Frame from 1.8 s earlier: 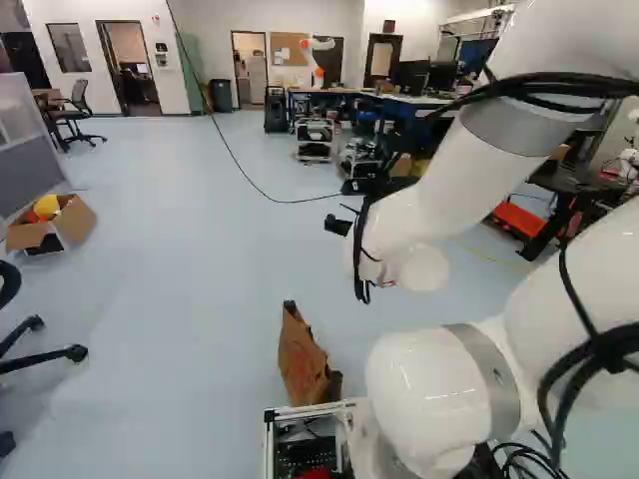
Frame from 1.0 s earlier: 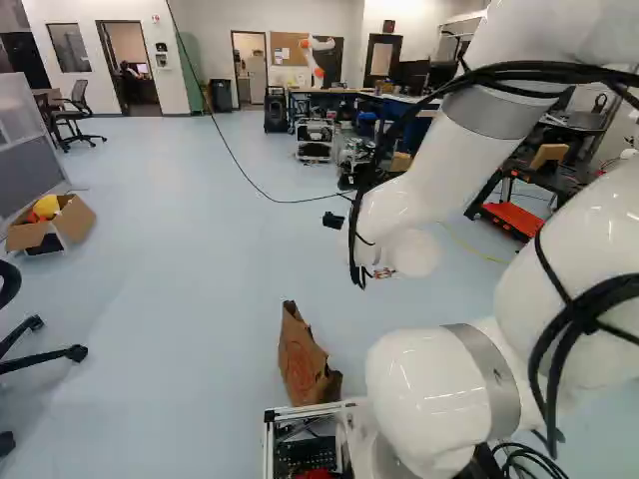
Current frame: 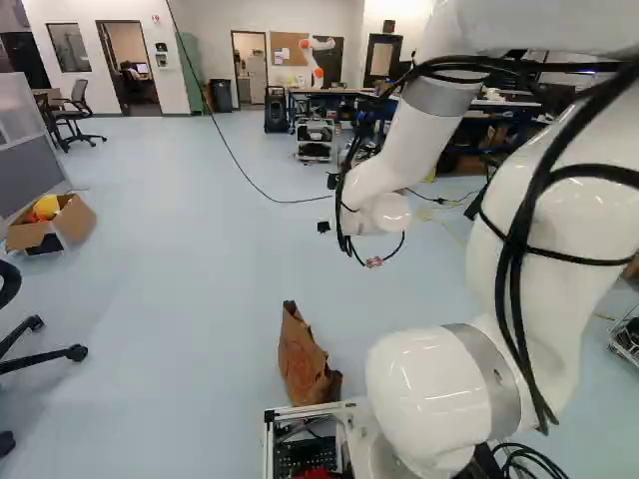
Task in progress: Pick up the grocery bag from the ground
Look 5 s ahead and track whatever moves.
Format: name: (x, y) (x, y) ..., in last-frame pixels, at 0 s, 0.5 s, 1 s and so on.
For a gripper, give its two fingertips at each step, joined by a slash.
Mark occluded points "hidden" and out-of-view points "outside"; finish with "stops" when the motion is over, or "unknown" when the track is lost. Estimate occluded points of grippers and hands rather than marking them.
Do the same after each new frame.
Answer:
robot's right gripper: (321, 229)/(359, 228) (317, 257)/(354, 255) (307, 288)/(343, 282) (298, 315)/(333, 305) (296, 323)/(330, 314) (294, 332)/(326, 323) (291, 345)/(322, 334) (291, 346)/(322, 335) (294, 347)/(319, 338) (304, 345)/(308, 344) (306, 345)/(307, 344)

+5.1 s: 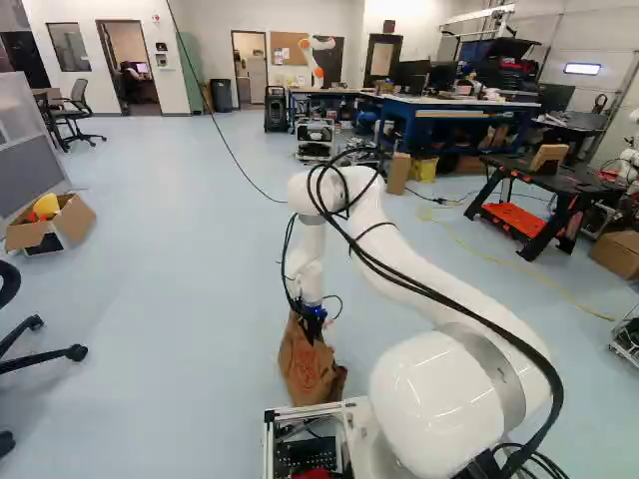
brown paper grocery bag: (310, 362) (316, 357) (310, 349) (308, 335) (305, 327) (300, 314) (299, 304) (299, 301) (302, 291) (312, 275) (325, 255)
robot's right gripper: (306, 344)/(307, 344) (305, 337)/(307, 336) (303, 327)/(304, 327) (300, 315)/(301, 315) (298, 306)/(299, 305) (295, 292)/(296, 292) (295, 281)/(296, 281) (295, 280)/(296, 280) (298, 274)/(300, 273) (305, 261)/(307, 261) (319, 243)/(320, 243)

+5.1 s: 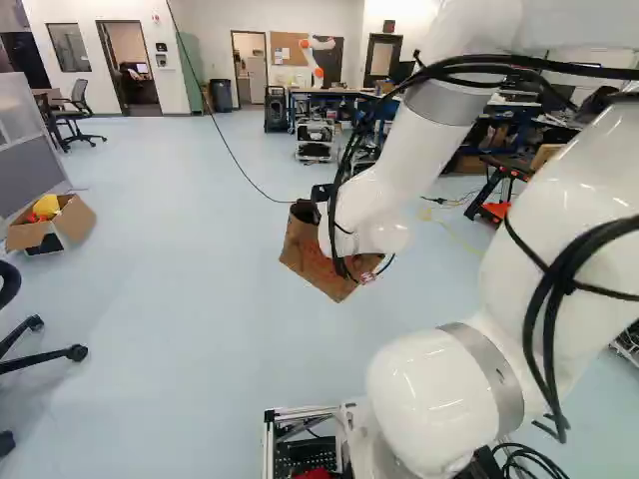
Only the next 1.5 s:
brown paper grocery bag: (327, 251) (337, 237) (341, 233) (344, 228)
robot's right gripper: (322, 240)/(323, 240) (335, 227)/(337, 226) (344, 219)/(345, 219) (347, 217)/(348, 217)

